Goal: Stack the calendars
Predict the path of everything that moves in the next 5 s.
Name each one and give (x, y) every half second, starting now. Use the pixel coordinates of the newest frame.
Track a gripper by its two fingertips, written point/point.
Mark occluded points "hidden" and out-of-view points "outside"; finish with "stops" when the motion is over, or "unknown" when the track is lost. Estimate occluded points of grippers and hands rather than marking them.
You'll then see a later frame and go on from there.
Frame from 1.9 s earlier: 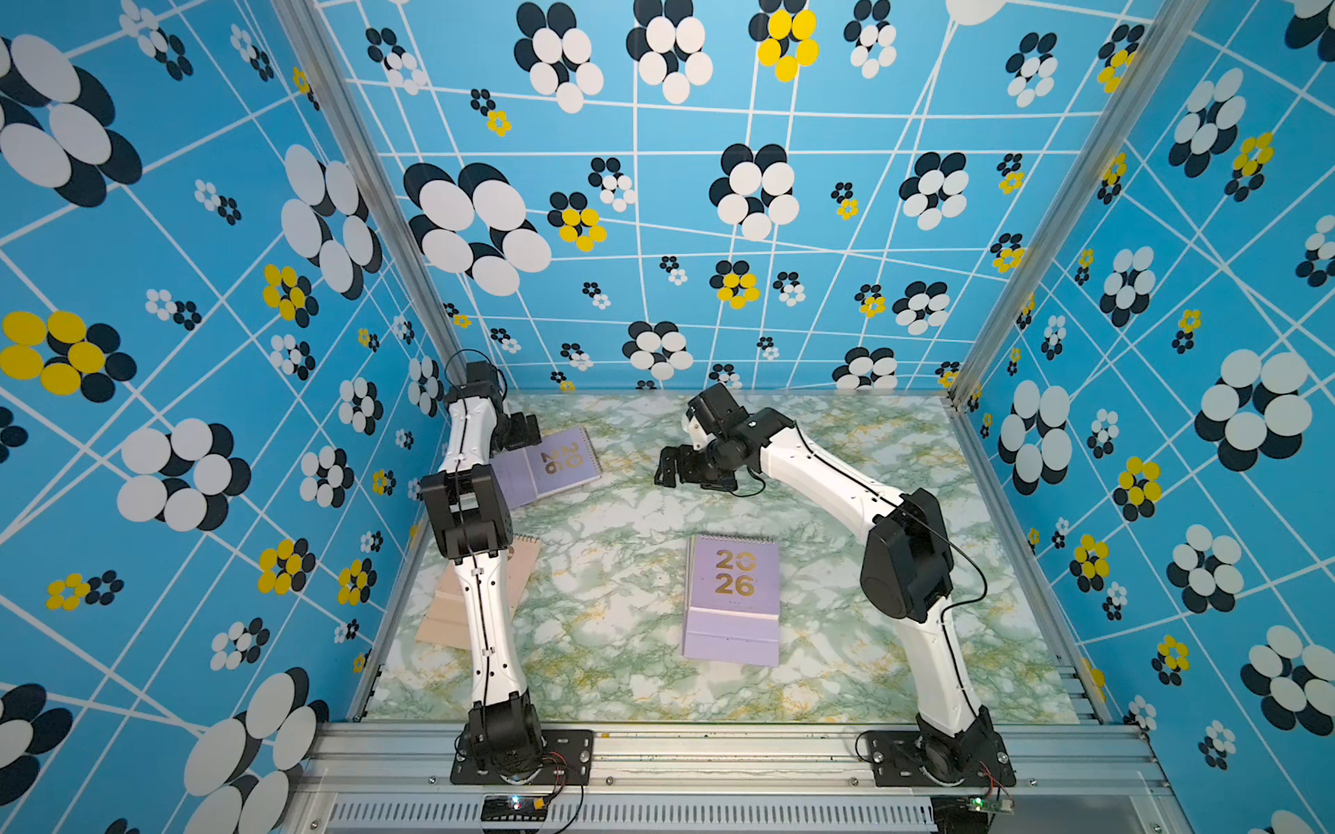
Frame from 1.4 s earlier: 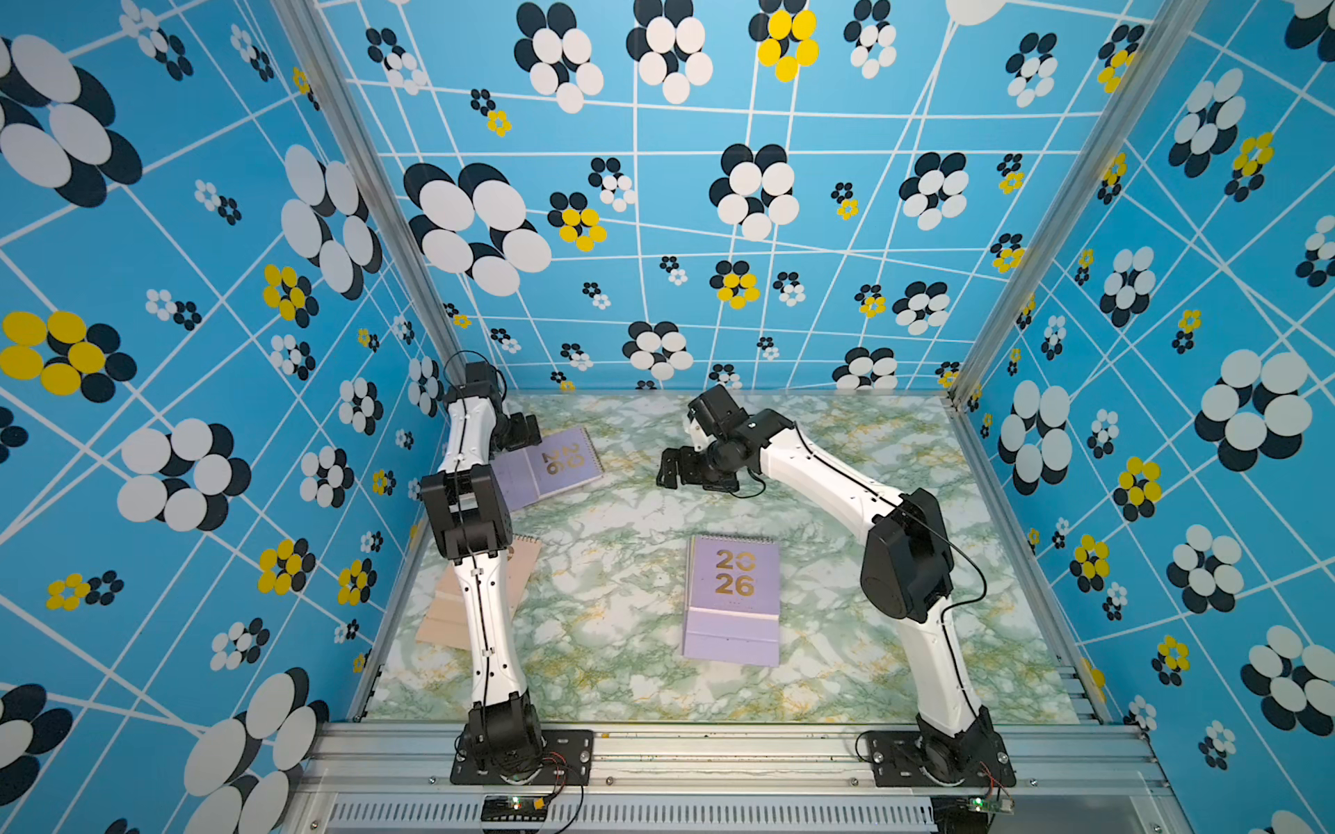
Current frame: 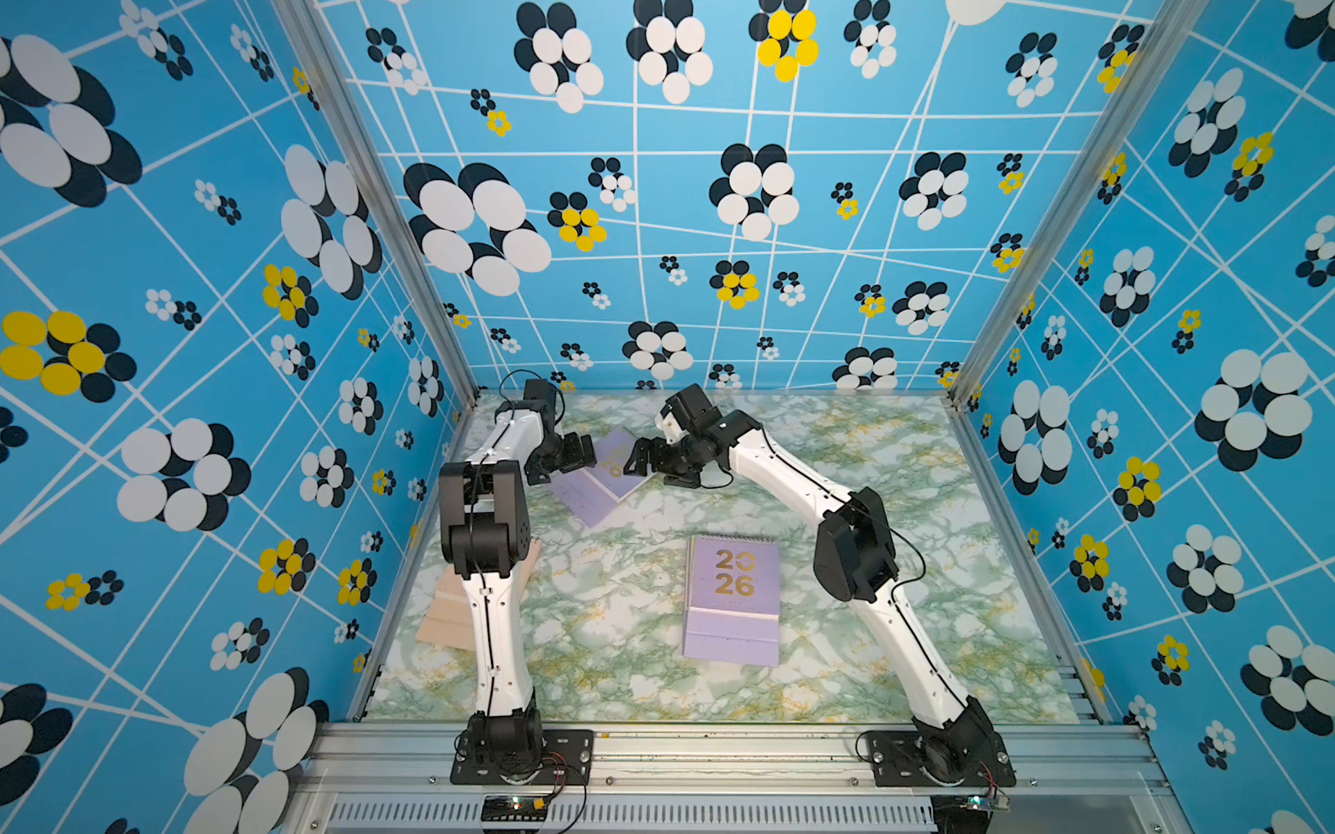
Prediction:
purple 2026 calendar: (603, 477) (621, 479) (628, 482) stops
robot's left gripper: (552, 480)/(594, 465) (577, 502)/(620, 487) (577, 469)/(620, 456) (578, 465)/(620, 456) (582, 462)/(623, 453) (590, 472)/(630, 463) (595, 477)/(633, 467) (596, 491)/(627, 483) stops
robot's right gripper: (625, 470)/(663, 480) (638, 460)/(676, 472) (655, 460)/(692, 474) (653, 459)/(689, 472) (645, 466)/(680, 481) (636, 472)/(670, 488) stops

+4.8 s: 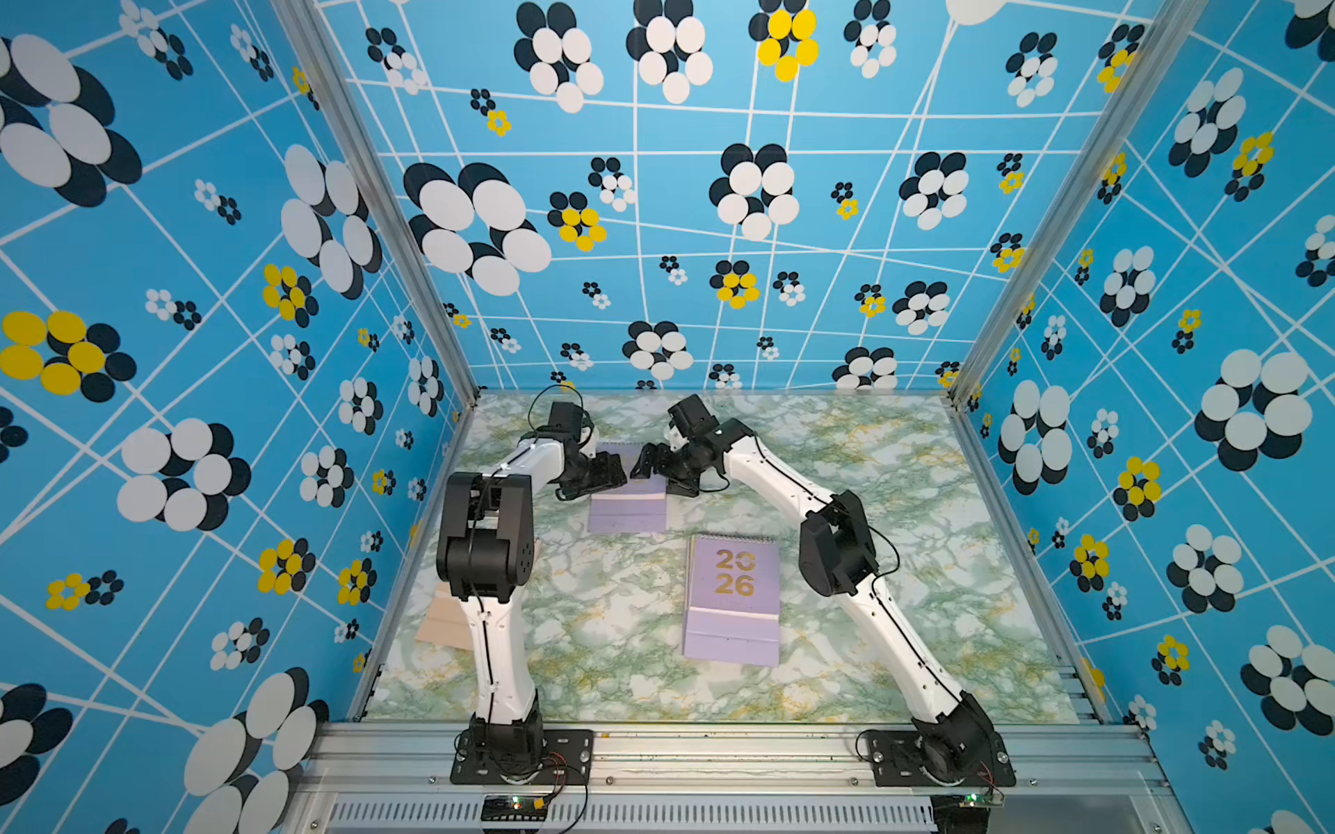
purple 2026 calendar: (630, 486) (630, 489) (632, 483) (629, 477) (628, 477) (629, 470) (634, 440) (644, 433) (649, 432) (654, 430) (662, 442)
robot's left gripper: (594, 488)/(626, 480) (593, 496)/(621, 486) (596, 479)/(618, 472) (609, 483)/(626, 477) (613, 484)/(621, 481) (613, 479)/(617, 477) (619, 445)/(621, 444) (626, 441)/(628, 440) (635, 437)/(637, 436) stops
robot's right gripper: (632, 476)/(665, 490) (632, 477)/(664, 491) (632, 477)/(664, 491) (625, 481)/(656, 494) (628, 483)/(659, 495) (637, 490)/(669, 502) (696, 427)/(717, 439) (690, 428)/(704, 438) (678, 434)/(687, 441) (672, 433)/(673, 435) (673, 436)/(675, 437)

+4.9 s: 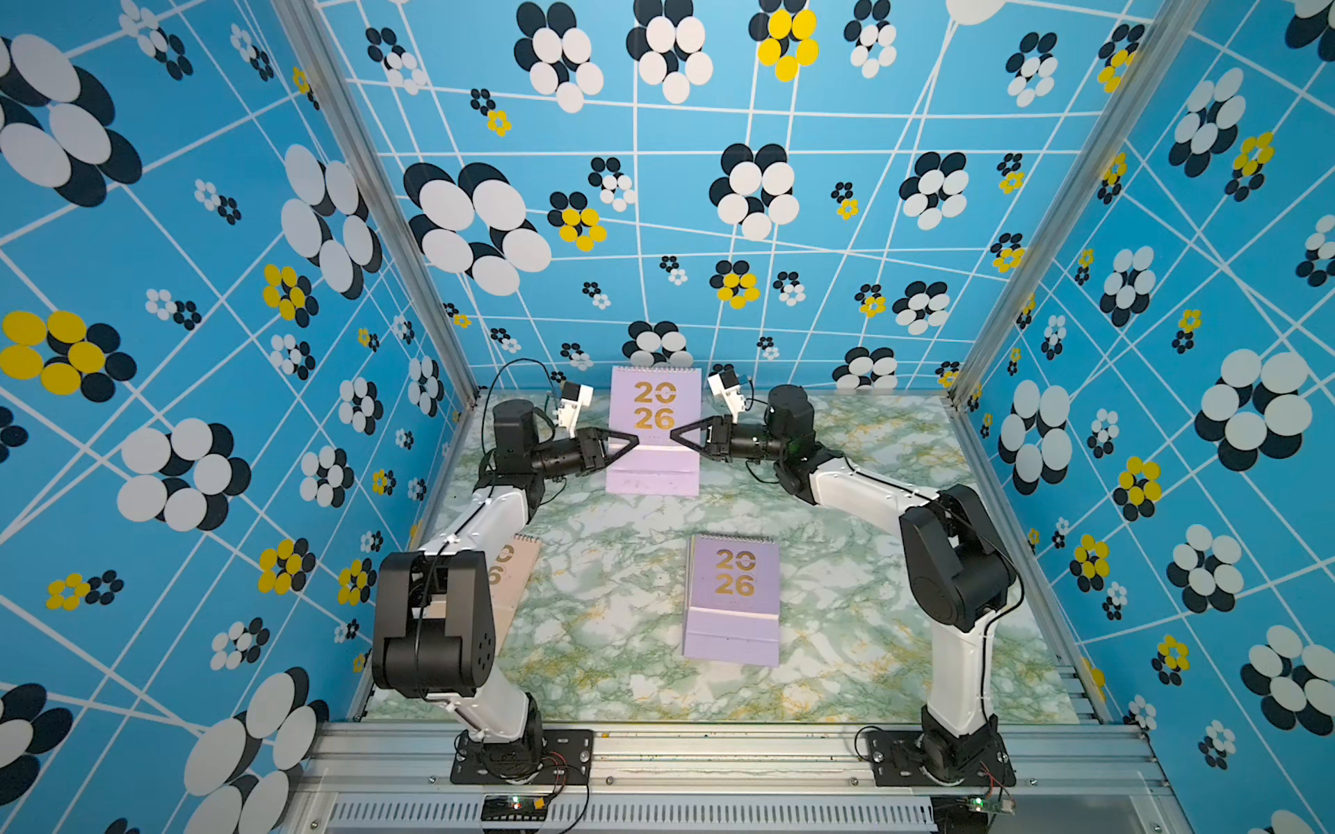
purple 2026 calendar: (655, 432) (689, 482) (724, 533) (742, 571) (738, 580) (737, 587) stops
robot's left gripper: (635, 442)/(638, 440) (625, 433)/(647, 433) (637, 454)/(670, 459) (646, 460)/(680, 468) (651, 466)/(684, 475) stops
robot's right gripper: (671, 434)/(673, 435) (732, 459)/(735, 460) (758, 540)/(761, 542) (752, 570)/(755, 571) (749, 578)/(752, 580) (750, 583)/(753, 585) (748, 583)/(751, 585) (749, 588)/(755, 591) (756, 600)/(769, 605) (755, 593)/(776, 601) (755, 592)/(778, 599)

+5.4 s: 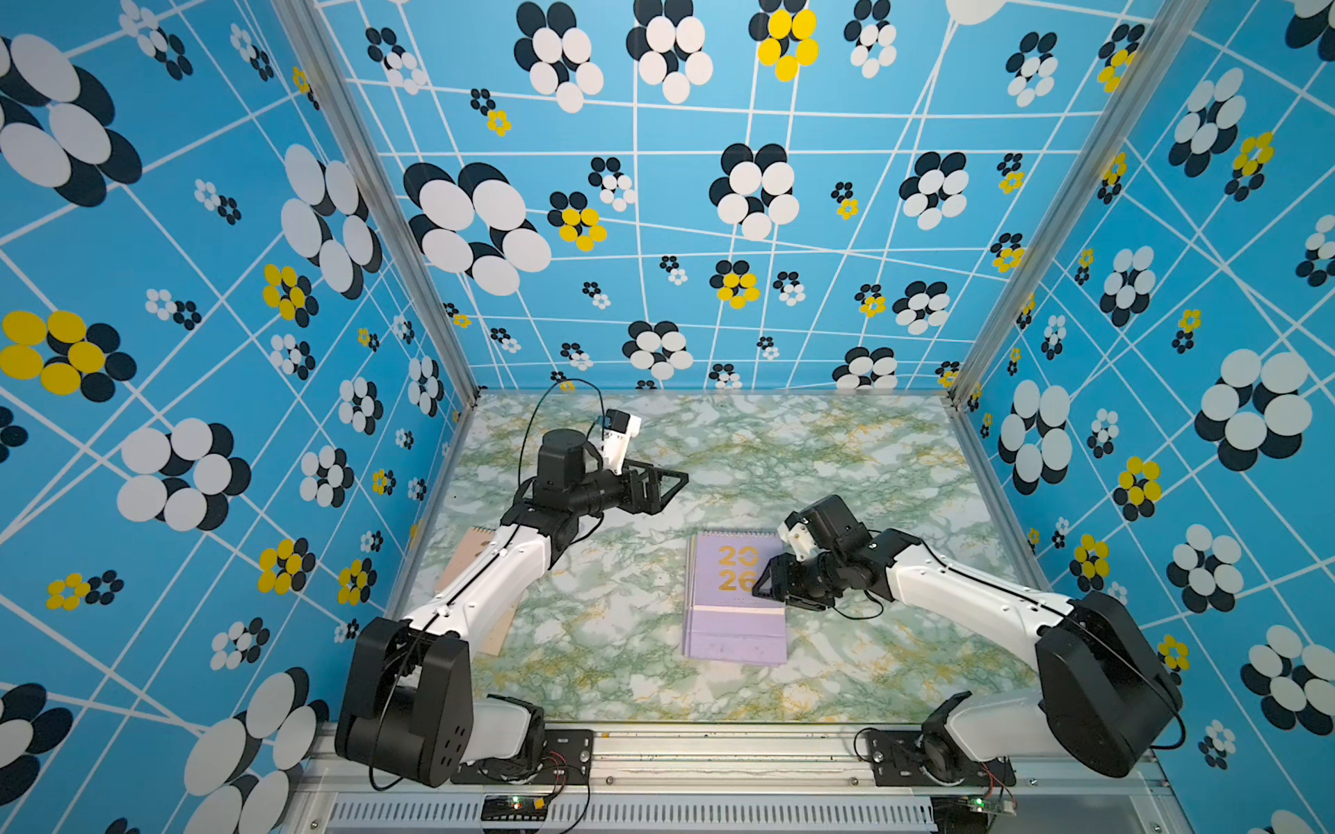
robot's left gripper: (654, 468)/(687, 478) (654, 468)/(687, 478) (654, 468)/(687, 478) (654, 468)/(687, 478) (654, 468)/(687, 478) (654, 468)/(687, 478) (654, 468)/(687, 478) (619, 470)/(658, 470) (498, 503)/(541, 474) (451, 567)/(490, 523) (427, 596)/(471, 553)
robot's right gripper: (754, 592)/(779, 599) (761, 592)/(791, 599) (754, 576)/(788, 583) (747, 570)/(781, 576) (743, 570)/(778, 575) (742, 569)/(778, 574) (742, 566)/(778, 570) (746, 535)/(787, 538) (655, 505)/(701, 501) (612, 508)/(654, 503) (599, 523)/(639, 518)

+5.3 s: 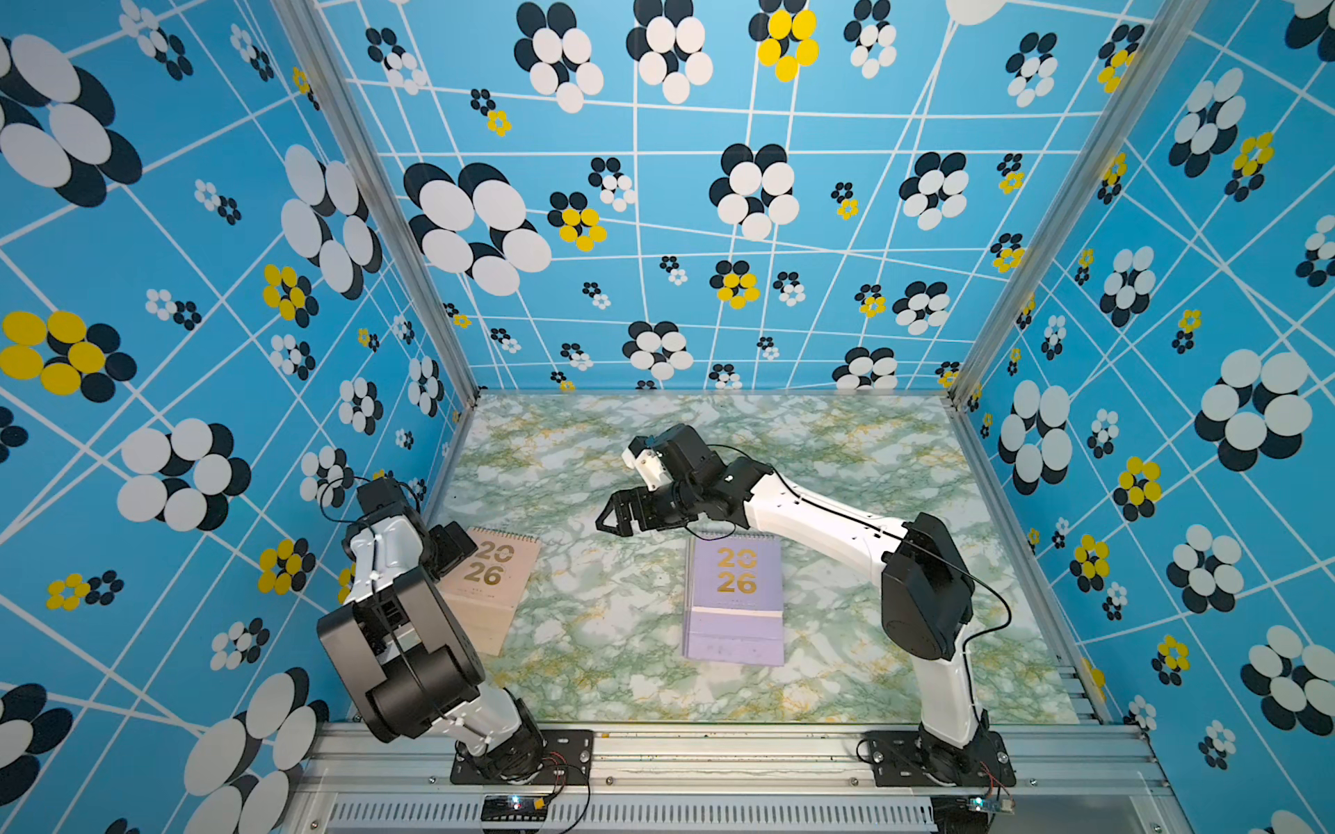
peach 2026 calendar: (480, 588) (481, 587) (483, 585) (484, 584) (489, 581) (500, 577) (521, 567) (541, 557) (555, 557) (567, 555) (579, 554)
robot's left gripper: (418, 592)/(465, 554) (427, 590)/(479, 562) (427, 581)/(479, 556) (443, 567)/(493, 544) (453, 564)/(502, 540) (471, 556)/(520, 535) (488, 548)/(534, 525) (506, 539)/(548, 512) (525, 537)/(563, 507) (530, 535)/(567, 504) (539, 533)/(576, 503)
robot's right gripper: (598, 525)/(638, 519) (600, 528)/(640, 523) (599, 529)/(640, 523) (603, 529)/(643, 524) (613, 519)/(653, 515) (619, 502)/(659, 500) (584, 513)/(625, 510) (570, 537)/(611, 538) stops

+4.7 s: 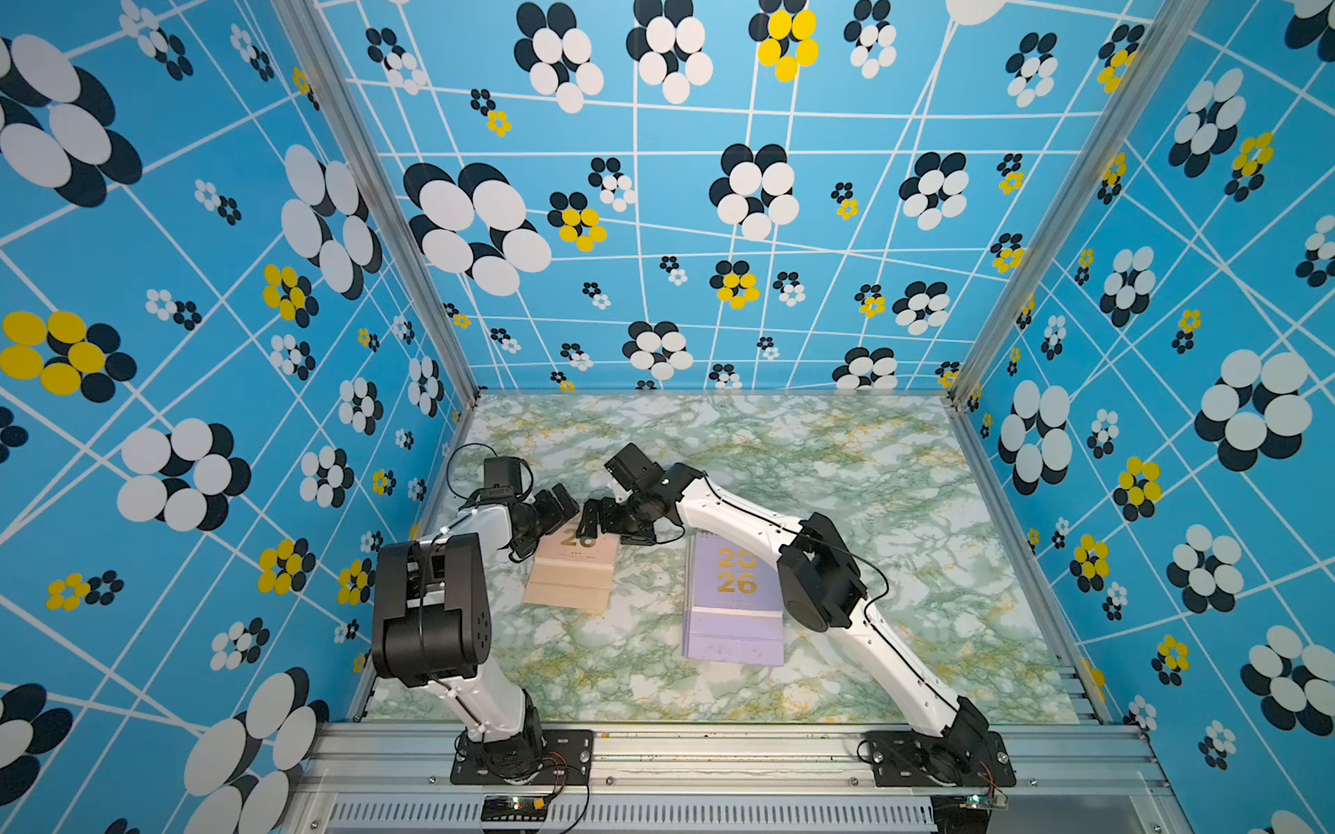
peach 2026 calendar: (574, 555) (583, 553) (590, 553) (591, 553) (592, 553) (588, 555) (586, 550) (594, 541) (606, 532) (625, 511) (666, 461)
robot's left gripper: (534, 535)/(570, 504) (541, 535)/(577, 506) (547, 552)/(584, 522) (544, 549)/(582, 524) (552, 541)/(588, 518) (552, 540)/(587, 518) (553, 539)/(587, 518) (562, 533)/(592, 514) (560, 527)/(590, 508) (561, 504)/(590, 487) (585, 470)/(603, 461)
robot's right gripper: (577, 545)/(620, 549) (577, 535)/(620, 542) (590, 521)/(631, 528) (591, 524)/(631, 528) (590, 525)/(630, 529) (595, 530)/(628, 534) (592, 520)/(619, 524) (596, 521)/(613, 524) (603, 520)/(606, 521) (632, 490)/(635, 491) (678, 445)/(680, 446)

